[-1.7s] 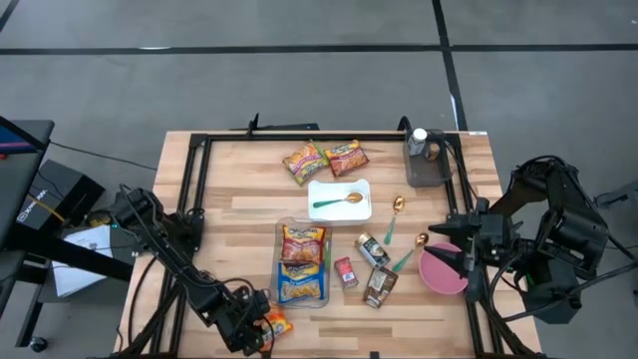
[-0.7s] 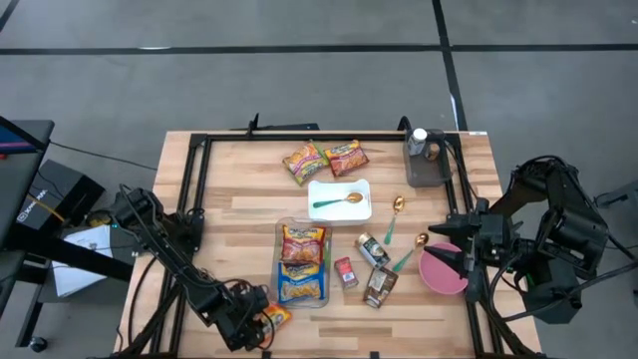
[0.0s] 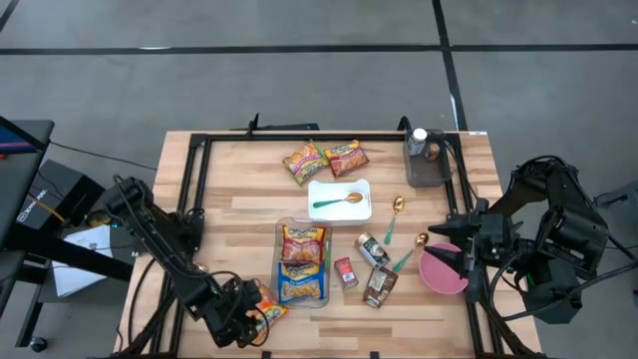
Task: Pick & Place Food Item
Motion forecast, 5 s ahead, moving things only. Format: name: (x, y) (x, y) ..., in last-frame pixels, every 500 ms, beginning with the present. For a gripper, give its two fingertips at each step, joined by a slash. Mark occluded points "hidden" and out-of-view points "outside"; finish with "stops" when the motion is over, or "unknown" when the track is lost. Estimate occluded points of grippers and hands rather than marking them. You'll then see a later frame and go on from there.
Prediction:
orange ramen packet: (262, 310) (263, 310) (263, 310) (263, 309) (263, 309) (260, 308) (257, 311) (256, 315) (256, 324) (267, 318) (286, 299)
robot's left gripper: (256, 310)/(260, 324) (254, 307)/(257, 321) (256, 303)/(260, 317) (256, 304)/(259, 314) (257, 305)/(260, 314) (256, 308)/(257, 310) (253, 314)/(253, 314) (252, 315)/(252, 315) (251, 326)/(251, 326) (267, 322)/(267, 322) (288, 296)/(288, 296)

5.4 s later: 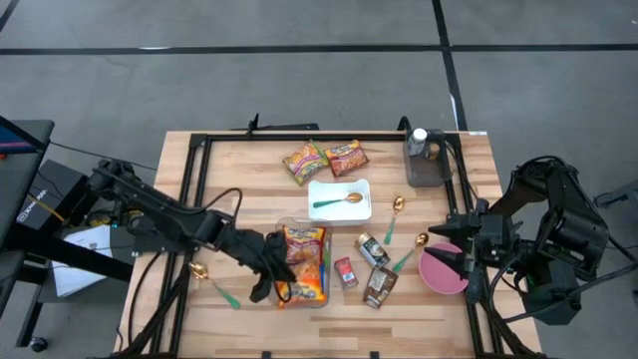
robot's left gripper: (296, 281)/(296, 281) (298, 275)/(298, 275) (301, 278)/(301, 278) (299, 282)/(299, 282) (300, 281)/(299, 281) (302, 272)/(300, 282) (303, 279)/(303, 281) (303, 280)/(303, 280) (304, 270)/(304, 270) (292, 233)/(292, 233) (291, 234)/(291, 234)

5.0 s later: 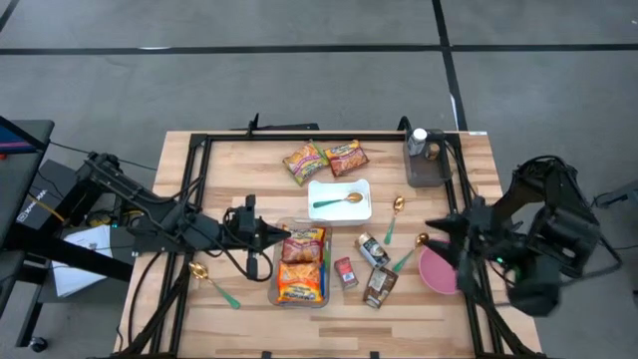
robot's left gripper: (291, 234)/(291, 234) (279, 211)/(279, 211) (247, 183)/(247, 183) (241, 178)/(241, 178) (242, 168)/(242, 168) (247, 158)/(247, 158) stops
robot's right gripper: (419, 237)/(424, 222) (392, 195)/(403, 188) (387, 173)/(400, 173) (395, 210)/(408, 211) (398, 213)/(406, 215) (396, 215)/(409, 219) (394, 218)/(403, 221) (393, 215)/(402, 217) (394, 218)/(401, 220) (399, 220)/(400, 220) (395, 223)/(396, 223)

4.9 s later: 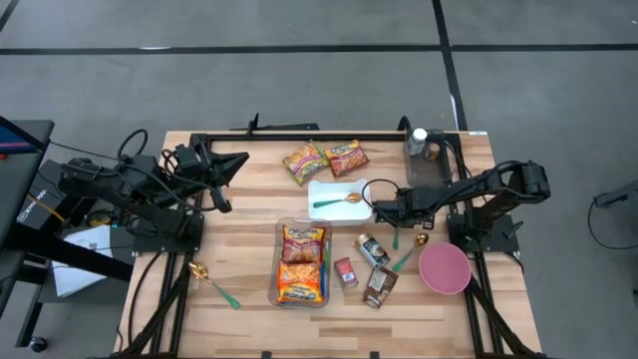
gold spoon with teal handle: (398, 222) (395, 207) (392, 191) (385, 172) (356, 157) (334, 163) (331, 164) (329, 164) stops
robot's left gripper: (249, 153)/(249, 153) (249, 154)/(249, 154) (251, 155)/(251, 155) (286, 170)/(290, 178) (311, 168)/(318, 181) (326, 170)/(331, 179) (330, 171)/(334, 181) (331, 175)/(333, 182) (330, 176)/(330, 176) stops
robot's right gripper: (398, 222)/(398, 222) (399, 225)/(399, 225) (395, 204)/(395, 204) (385, 166)/(385, 166) (353, 150)/(353, 150) (334, 155)/(334, 155) (331, 156)/(331, 156) (327, 159)/(328, 159) (326, 161)/(326, 160) (320, 164)/(327, 161) (318, 173)/(330, 167)

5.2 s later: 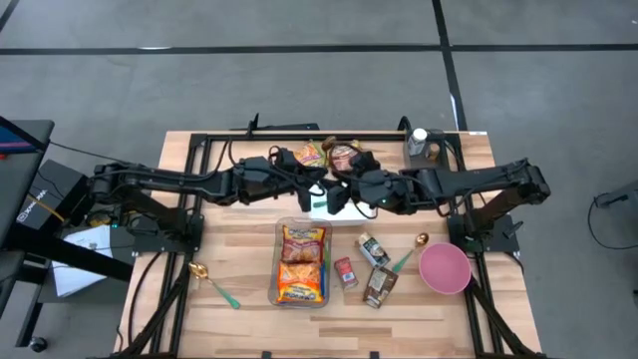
gold spoon with teal handle: (326, 167) (328, 172) (331, 178) (337, 184) (342, 185) (340, 190) (339, 194) (340, 196) (340, 199) (339, 201) (337, 203)
robot's left gripper: (328, 171)/(328, 171) (323, 193)/(323, 193) (318, 204)/(318, 204) (334, 201)/(334, 201) (336, 201)/(336, 201) (332, 204)/(332, 204) (334, 205)/(334, 205) (334, 209)/(334, 209) (334, 210)/(334, 211) (332, 208)/(333, 210) (331, 204)/(331, 204)
robot's right gripper: (320, 179)/(332, 172) (343, 182)/(353, 174) (350, 181)/(360, 174) (358, 186)/(366, 178) (379, 183)/(387, 175) stops

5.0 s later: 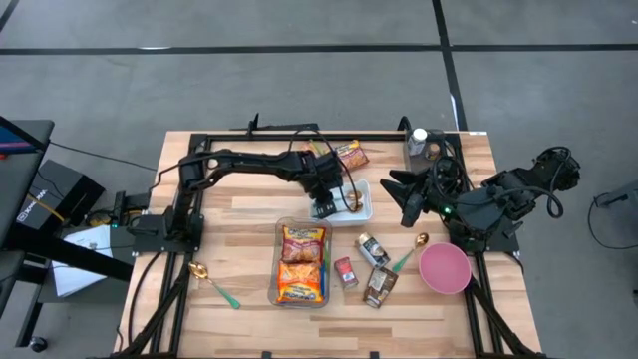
robot's left gripper: (331, 204)/(331, 204) (330, 209)/(330, 209) (337, 218)/(337, 218) (344, 216)/(344, 216) (345, 213)/(345, 213) (345, 213)/(345, 213) (345, 220)/(345, 220) (346, 216)/(346, 216) (335, 158)/(335, 158) (279, 162)/(281, 164) (288, 173)/(291, 177)
robot's right gripper: (382, 181)/(390, 173) (382, 178)/(391, 171) (382, 177)/(390, 169) (382, 177)/(390, 170) (382, 178)/(390, 170) (382, 179)/(390, 171) (382, 179)/(390, 171) (382, 179)/(391, 171) (382, 179)/(391, 171) (384, 177)/(393, 169) (383, 167)/(393, 160)

